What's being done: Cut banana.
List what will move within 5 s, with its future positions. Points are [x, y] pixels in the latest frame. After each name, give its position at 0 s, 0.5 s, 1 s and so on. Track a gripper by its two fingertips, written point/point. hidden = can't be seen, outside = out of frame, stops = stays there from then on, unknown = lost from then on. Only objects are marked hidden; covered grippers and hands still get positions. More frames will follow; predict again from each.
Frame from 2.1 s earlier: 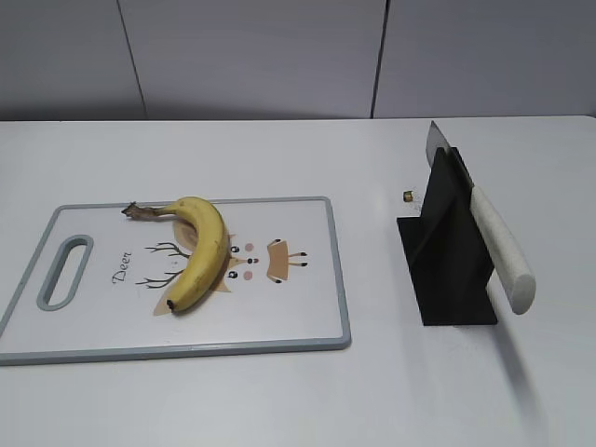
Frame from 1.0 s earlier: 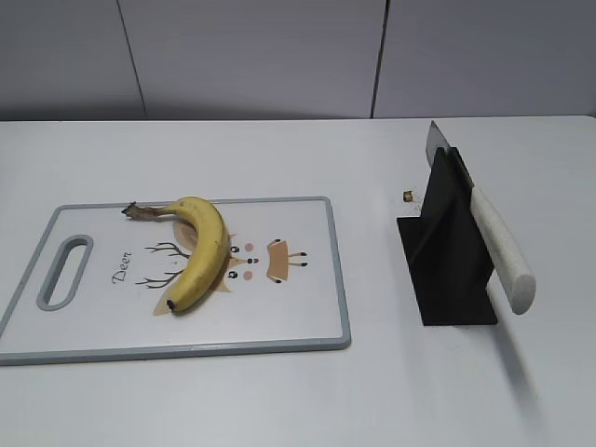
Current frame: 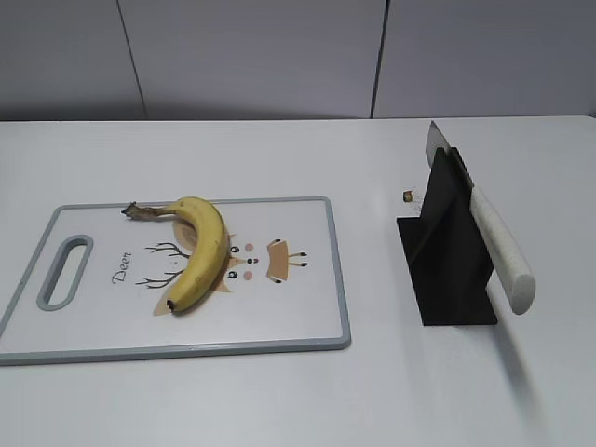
robot's right gripper: outside outside outside outside [552, 136]/outside [521, 203]/outside [511, 207]/[594, 206] [488, 236]/[565, 234] [486, 272]/[543, 268] [488, 273]/[508, 272] [493, 274]/[514, 274]

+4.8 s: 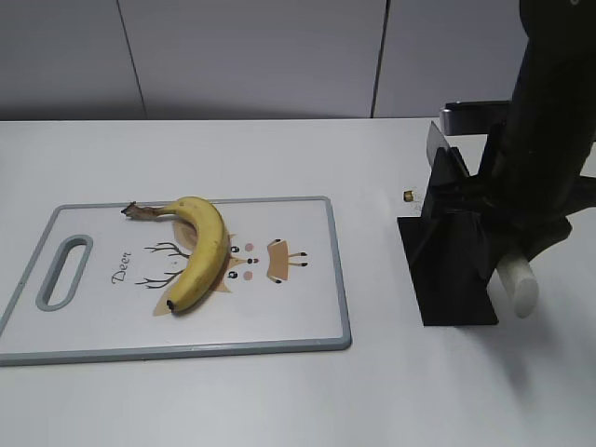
white-handled kitchen knife: [480, 213] [493, 203] [509, 141] [408, 106] [327, 128] [278, 162] [229, 197] [214, 212] [222, 231] [227, 248] [229, 260]
robot's left gripper: outside outside outside outside outside [87, 122]/[82, 180] [113, 163]/[108, 213] [119, 197]/[117, 230] [114, 241]/[114, 243] [124, 236]/[124, 238] [127, 266]/[127, 268]
robot's right gripper: [491, 276]/[511, 275] [507, 247]/[528, 247] [524, 177]/[546, 176] [450, 148]/[461, 140] [401, 178]/[405, 166] [336, 199]/[336, 186] [314, 220]/[313, 208] [306, 223]/[305, 211] [303, 241]/[302, 229] [306, 262]/[307, 249] [308, 276]/[308, 263]

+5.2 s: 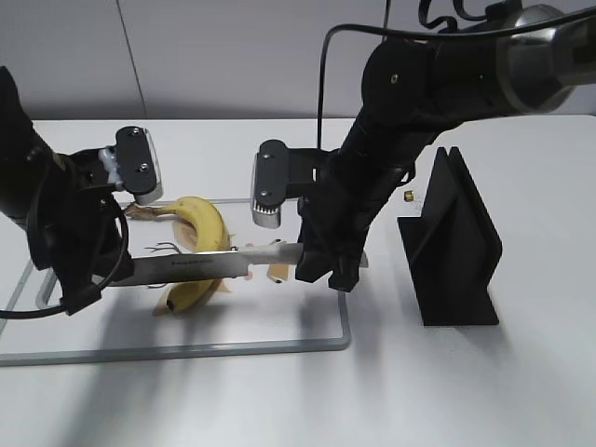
white-handled kitchen knife: [229, 263] [234, 269] [235, 275] [222, 248] [234, 232] [262, 189] [304, 135] [391, 131] [462, 120] [488, 149] [497, 175]
robot's left gripper: [130, 265]/[130, 267] [138, 283]/[138, 285] [140, 284]/[140, 286] [120, 246]/[120, 247] [107, 202]/[110, 230] [14, 115]/[51, 171] outside outside stops
robot's right gripper: [309, 275]/[309, 263] [311, 286]/[311, 274] [312, 294]/[312, 282] [308, 260]/[307, 248] [323, 246]/[322, 233] [334, 210]/[335, 197] [352, 180]/[364, 173] [405, 162]/[423, 160] [495, 150]/[516, 150] [525, 193]/[546, 194] [508, 217]/[528, 218]

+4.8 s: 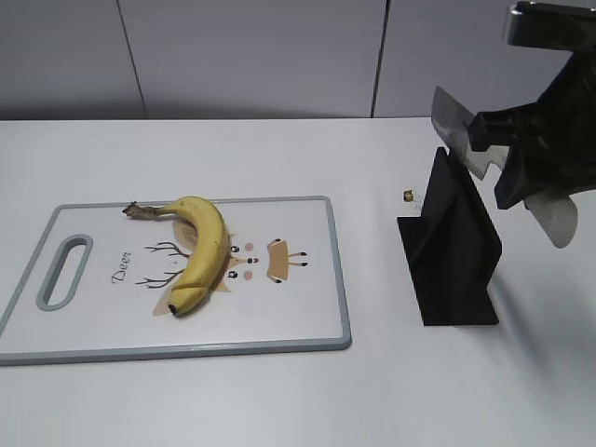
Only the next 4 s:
white-handled kitchen knife: [501, 165] [492, 187] [484, 208] [480, 217] stops
robot's right gripper: [511, 204]/[531, 205] [506, 245]/[526, 245] [474, 250]/[539, 252] [540, 227]/outside outside outside stops

